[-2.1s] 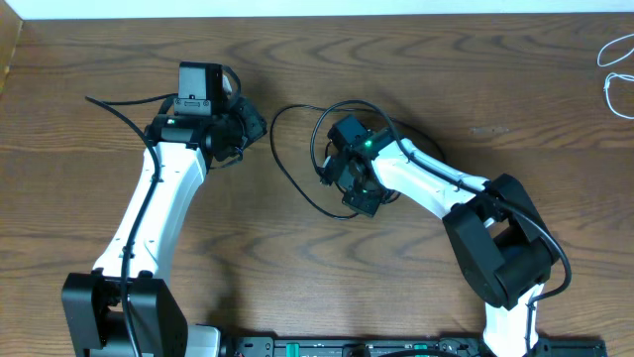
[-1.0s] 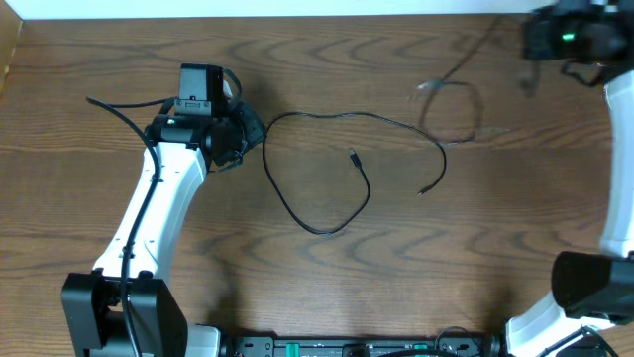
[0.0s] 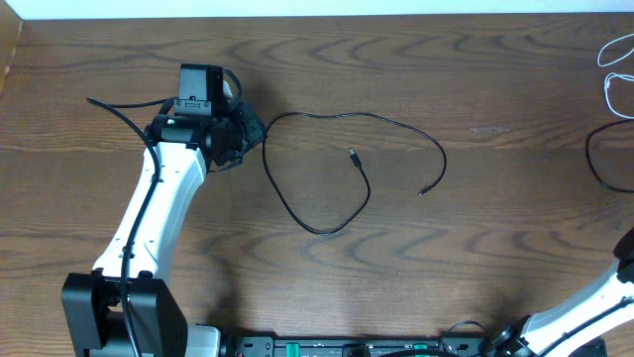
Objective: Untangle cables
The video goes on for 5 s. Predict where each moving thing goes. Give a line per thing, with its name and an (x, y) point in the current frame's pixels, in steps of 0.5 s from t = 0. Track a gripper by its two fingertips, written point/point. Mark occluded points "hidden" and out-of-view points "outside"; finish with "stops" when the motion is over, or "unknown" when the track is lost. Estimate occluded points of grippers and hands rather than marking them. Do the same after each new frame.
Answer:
thick black cable: (347, 167) (347, 167) (347, 167) (347, 167) (347, 166) (347, 166) (350, 164) (359, 162) (365, 153) (366, 150) (367, 148)
robot's left gripper: (251, 137)/(265, 128) (251, 137)/(265, 128) (250, 137)/(264, 127) (233, 143)/(247, 133) (225, 146)/(240, 136) (225, 146)/(240, 137) (225, 152)/(240, 142) (244, 148)/(257, 141) (292, 157)/(305, 153) (278, 138)/(296, 135) (268, 135)/(286, 133)
robot's right gripper: outside outside (520, 59)/(545, 73) (393, 119)/(417, 114) (350, 158)/(369, 148) (356, 165)/(366, 158) (360, 159)/(360, 159) (371, 132)/(371, 132) (405, 88)/(405, 88) (413, 88)/(413, 88) (426, 80)/(426, 80)

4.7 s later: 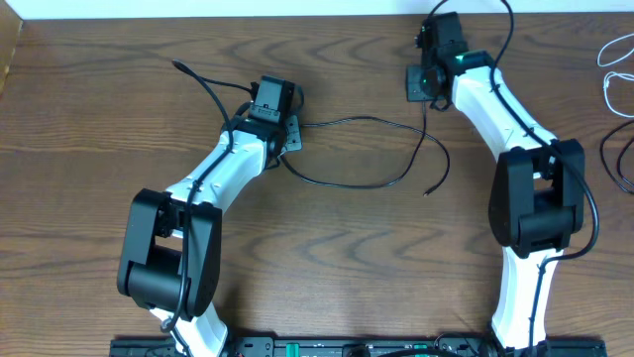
thick black cable: (367, 149) (367, 147) (367, 145) (372, 146) (381, 153) (388, 169) (390, 176) (392, 175) (393, 161) (444, 129) (540, 111)
robot's left gripper: (271, 135)/(289, 133) (271, 135)/(288, 133) (283, 149)/(299, 148) (293, 154)/(295, 153) (316, 158)/(317, 157) (333, 165)/(334, 165) (334, 165)/(335, 165) (333, 166)/(336, 164) (299, 169)/(339, 158) (281, 159)/(321, 145) (280, 161)/(320, 148)
robot's right gripper: (423, 85)/(423, 85) (409, 86)/(435, 83) (405, 93)/(434, 88) (408, 115)/(437, 114) (421, 143)/(449, 146) (379, 147)/(405, 146) (379, 153)/(403, 146) (399, 153)/(403, 150) (403, 148)/(403, 148) (457, 65)/(457, 65) (601, 18)/(601, 18)

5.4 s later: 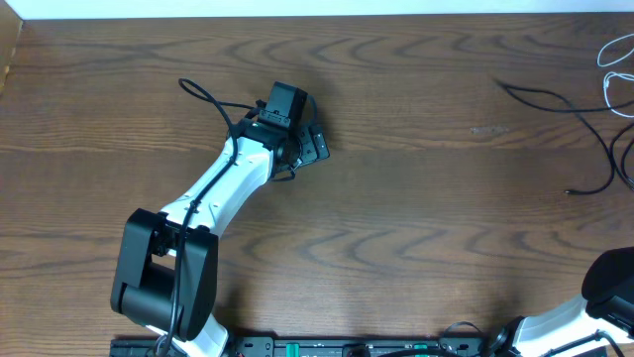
thick black cable: (579, 127) (573, 132) (568, 138) stops
robot's left gripper: (280, 161)/(320, 148) (281, 162)/(322, 148) (282, 161)/(322, 148) (284, 144)/(326, 142) (248, 104)/(299, 106) stops
robot's right gripper: outside outside (624, 79)/outside (583, 29)/(632, 34) (492, 67)/(538, 61) (492, 70)/(537, 72) (486, 86)/(535, 81) (449, 134)/(507, 110) (452, 198)/(507, 179) (453, 208)/(508, 192) (453, 208)/(508, 192)

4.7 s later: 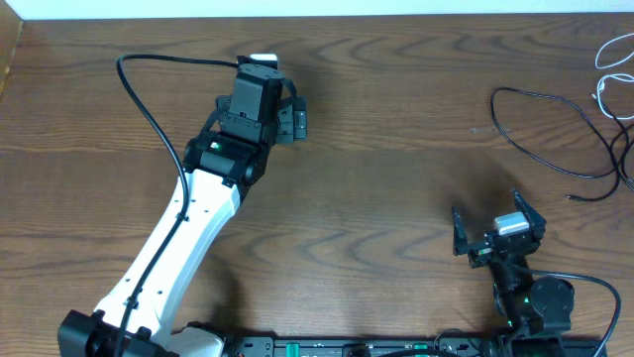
robot's left gripper: (245, 103)/(296, 105) (245, 103)/(296, 105) (237, 110)/(288, 111) (186, 112)/(240, 106) (149, 143)/(208, 140) (161, 178)/(216, 176) (169, 199)/(222, 194) (173, 203)/(225, 200) stops

